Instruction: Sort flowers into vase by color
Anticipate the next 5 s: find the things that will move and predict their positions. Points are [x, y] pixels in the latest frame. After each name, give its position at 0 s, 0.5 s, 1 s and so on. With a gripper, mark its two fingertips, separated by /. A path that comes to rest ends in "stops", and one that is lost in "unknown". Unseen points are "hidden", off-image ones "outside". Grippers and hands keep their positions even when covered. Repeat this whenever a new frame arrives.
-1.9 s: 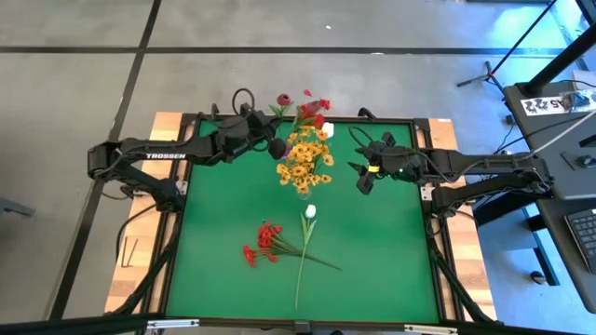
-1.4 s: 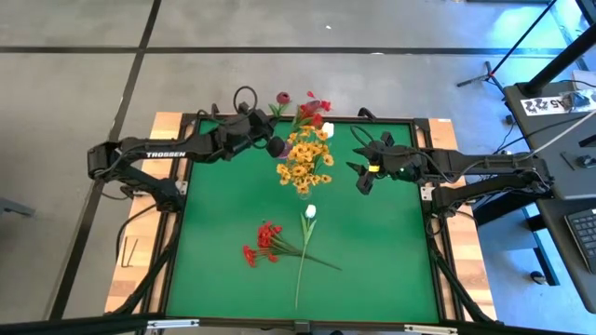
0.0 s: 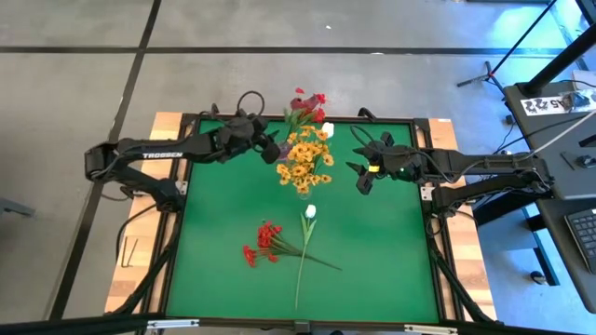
white tulip: [305, 241] [305, 241] [305, 241] [305, 241] [305, 241] [304, 242] [304, 242] [305, 240] [319, 234] [323, 237] [325, 238]
robot's left gripper: [271, 122]/[279, 131] [260, 135]/[269, 148] [261, 189]/[265, 205] [266, 216]/[272, 230] [269, 220]/[275, 233] [269, 220]/[275, 233] [269, 219]/[275, 233] [269, 218]/[276, 231] [269, 218]/[275, 231] [284, 229]/[287, 244] [300, 226]/[297, 243]
robot's right gripper: [347, 163]/[353, 151] [345, 174]/[349, 161] [344, 230]/[343, 215] [331, 241]/[335, 230] [314, 236]/[321, 228] [305, 237]/[313, 230] [306, 236]/[313, 229] [308, 234]/[309, 234] [318, 230]/[319, 230] [331, 240]/[331, 240] [329, 238]/[329, 238]

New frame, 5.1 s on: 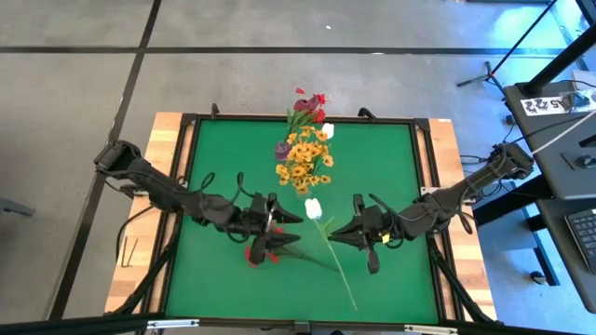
white tulip: [324, 236] [312, 212] [305, 217] [304, 219] [302, 222] [295, 219] [292, 214] [292, 212] [296, 213] [308, 202] [342, 191]
robot's left gripper: [302, 223]/[299, 239] [303, 219]/[299, 236] [305, 205]/[304, 221] [305, 207]/[304, 216] [302, 222]/[302, 223] [292, 218]/[292, 218] [292, 215]/[292, 215] [293, 213]/[292, 213] [282, 213]/[280, 224] [267, 203]/[268, 222] [261, 197]/[267, 214]
robot's right gripper: [329, 237]/[329, 237] [315, 214]/[315, 214] [308, 219]/[308, 219] [308, 220]/[308, 220] [309, 226]/[308, 218] [322, 242]/[317, 222] [313, 243]/[310, 231] [312, 238]/[312, 238] [314, 230]/[314, 230] [318, 211]/[318, 210] [333, 202]/[333, 202]

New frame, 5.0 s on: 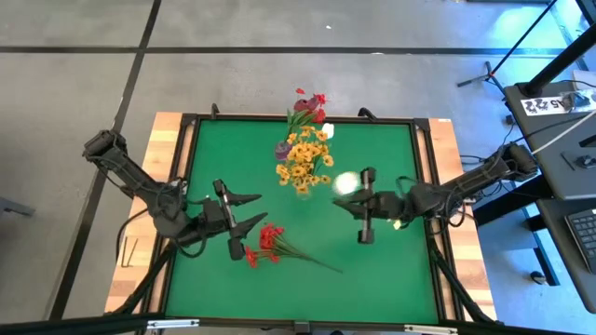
white tulip: [342, 191] [363, 159] [349, 133] [325, 142] [316, 151] [317, 161] [319, 171] [312, 179] stops
robot's left gripper: [261, 197]/[267, 214] [265, 189]/[271, 205] [270, 186]/[276, 201] [272, 190]/[277, 205] [272, 191]/[277, 206] [272, 191]/[277, 206] [272, 191]/[277, 206] [272, 192]/[277, 206] [272, 199]/[276, 213] [275, 227]/[278, 241] [278, 224]/[280, 237]
robot's right gripper: [333, 202]/[333, 202] [344, 178]/[344, 178] [334, 157]/[334, 157] [312, 161]/[312, 161] [306, 166]/[306, 166] [304, 176]/[304, 176] [305, 180]/[306, 176] [318, 192]/[319, 180] [333, 210]/[333, 197] [336, 242]/[334, 229] [319, 258]/[317, 246]

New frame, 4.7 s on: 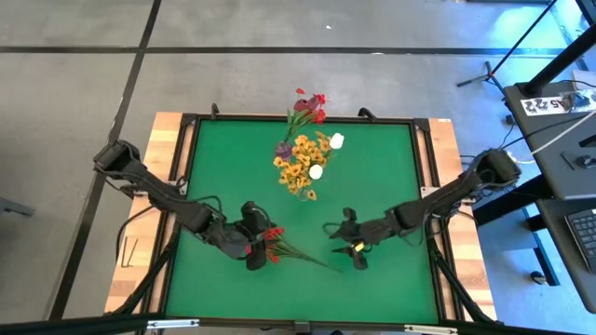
red poppy bunch: [278, 247] [278, 247] [279, 246] [280, 247] [280, 246] [276, 221] [278, 187] [272, 178] [263, 178] [258, 180] [255, 182]
robot's left gripper: [276, 227]/[279, 240] [278, 222]/[281, 235] [276, 220]/[279, 233] [276, 220]/[279, 233] [269, 213]/[272, 226] [243, 197]/[243, 213] [238, 184]/[239, 200] [278, 195]/[278, 213] [291, 188]/[291, 208] [293, 180]/[294, 199] [293, 184]/[294, 197]
robot's right gripper: [332, 251]/[330, 238] [312, 262]/[311, 250] [310, 260]/[309, 248] [316, 259]/[316, 252] [317, 247]/[317, 247] [314, 230]/[314, 230] [315, 205]/[315, 204] [312, 201]/[312, 200] [296, 199]/[296, 198] [293, 200]/[293, 199] [290, 202]/[290, 201]

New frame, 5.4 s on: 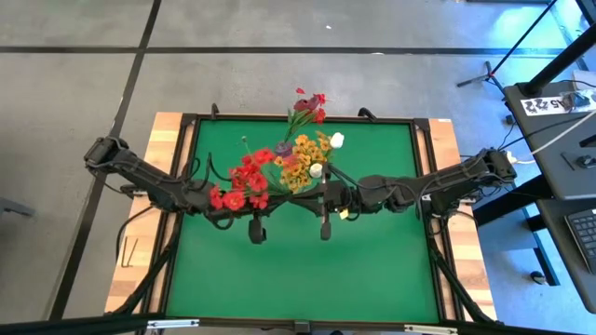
red poppy bunch: [253, 181] [238, 181] [212, 160] [243, 131] [251, 114] [258, 118] [259, 123] [261, 128] stops
robot's left gripper: [291, 193]/[291, 194] [277, 187]/[277, 188] [241, 153]/[241, 153] [264, 133]/[264, 134] [269, 125]/[269, 125] [276, 126]/[276, 126] [275, 123]/[276, 125] [271, 128]/[277, 135] [262, 133]/[270, 142] [251, 140]/[259, 149] [237, 143]/[245, 153]
robot's right gripper: [290, 202]/[290, 201] [311, 211]/[310, 191] [338, 195]/[340, 174] [340, 193]/[344, 173] [340, 194]/[344, 175] [335, 199]/[339, 179] [334, 199]/[338, 180] [334, 199]/[338, 180] [336, 196]/[341, 177] [350, 183]/[355, 164] [365, 170]/[372, 152]

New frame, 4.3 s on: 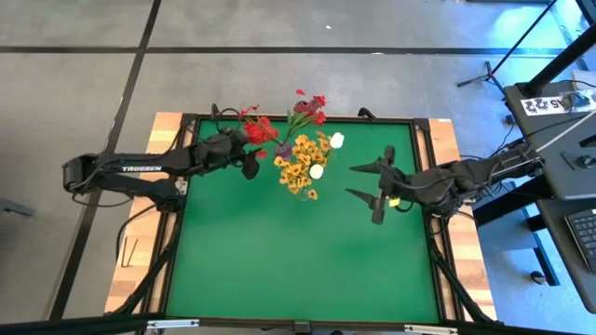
robot's left gripper: [255, 140]/[263, 149] [243, 141]/[251, 151] [234, 148]/[240, 159] [232, 151]/[233, 155] [231, 157]/[231, 157] [240, 170]/[240, 170] [241, 184]/[241, 184] [242, 185]/[242, 185] [243, 190]/[243, 190] [242, 192]/[242, 192] [233, 190]/[233, 190]
robot's right gripper: [345, 189]/[350, 170] [360, 174]/[366, 155] [367, 175]/[374, 158] [389, 170]/[393, 155] [402, 171]/[402, 171] [387, 188]/[387, 188] [383, 191]/[383, 191] stops

